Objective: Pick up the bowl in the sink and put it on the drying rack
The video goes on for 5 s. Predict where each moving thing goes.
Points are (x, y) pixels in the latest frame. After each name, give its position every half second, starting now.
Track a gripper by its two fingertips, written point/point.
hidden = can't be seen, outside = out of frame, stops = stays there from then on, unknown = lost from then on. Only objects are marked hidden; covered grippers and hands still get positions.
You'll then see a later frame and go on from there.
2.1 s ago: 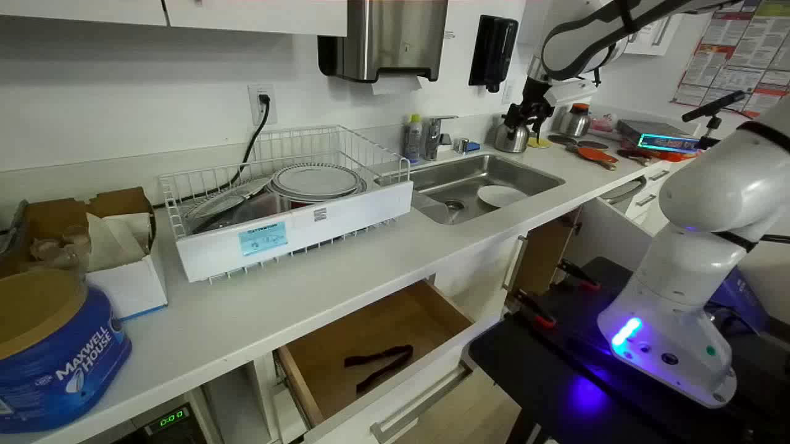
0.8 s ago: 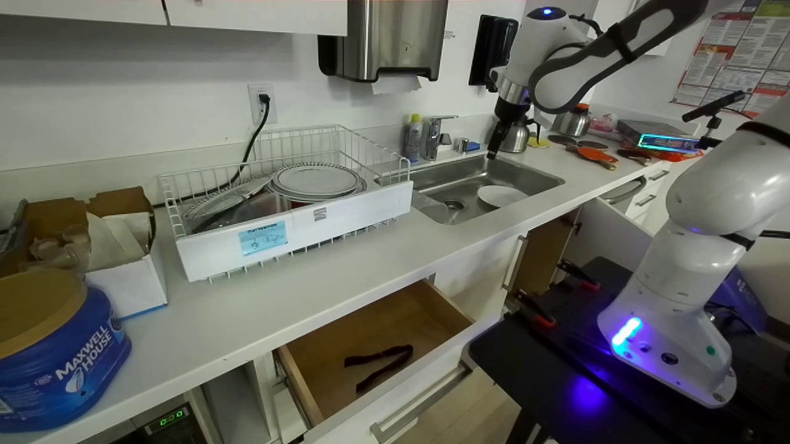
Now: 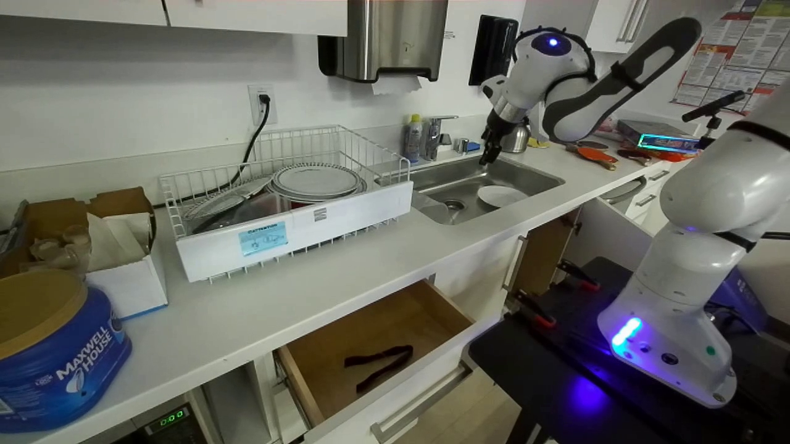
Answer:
gripper: (484, 138)/(482, 162) (481, 152)/(483, 177) (479, 156)/(481, 181) (462, 160)/(470, 186) (449, 186)/(456, 211) (448, 196)/(455, 220) (445, 191)/(452, 216) (438, 188)/(444, 212) (432, 195)/(439, 218) (426, 192)/(431, 215) (425, 195)/(426, 208)

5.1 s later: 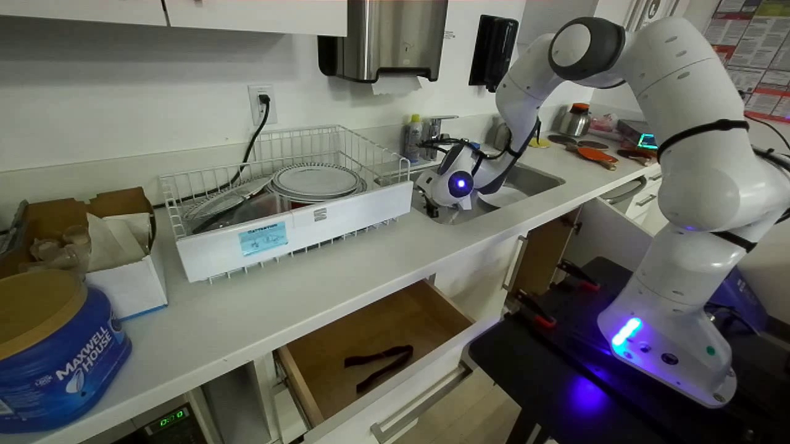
clear plastic bowl: (427, 208) (425, 208) (430, 205) (438, 199) (448, 187) (444, 159) (433, 131) (414, 126) (396, 134) (391, 138) (367, 130)
gripper: (425, 197)/(426, 208) (424, 197)/(424, 199) (431, 198)/(431, 200) (448, 190)/(448, 192) (464, 173)/(464, 176) (471, 151)/(470, 154) (458, 114)/(457, 117) (440, 107)/(439, 111) (423, 119)/(422, 123) (422, 120)/(421, 124) (395, 108)/(395, 113)

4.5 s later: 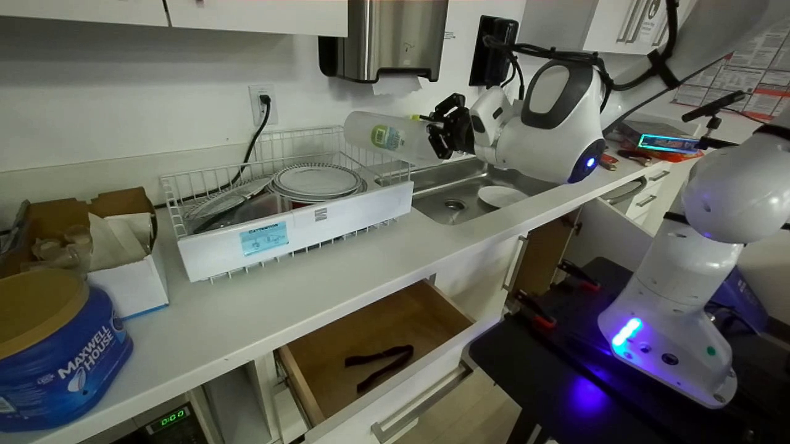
clear plastic bowl: (393, 138) (368, 131) (346, 136) (327, 146) (322, 156) (321, 169) (327, 173) (333, 176) stops
gripper: (422, 120)/(421, 124) (398, 110)/(398, 114) (358, 110)/(358, 114) (343, 124)/(343, 128) (337, 139)/(337, 142) (329, 146)/(331, 156) (320, 130)/(326, 159) (331, 132)/(341, 166) (334, 147)/(348, 178) (346, 144)/(364, 175) (393, 105)/(405, 140)

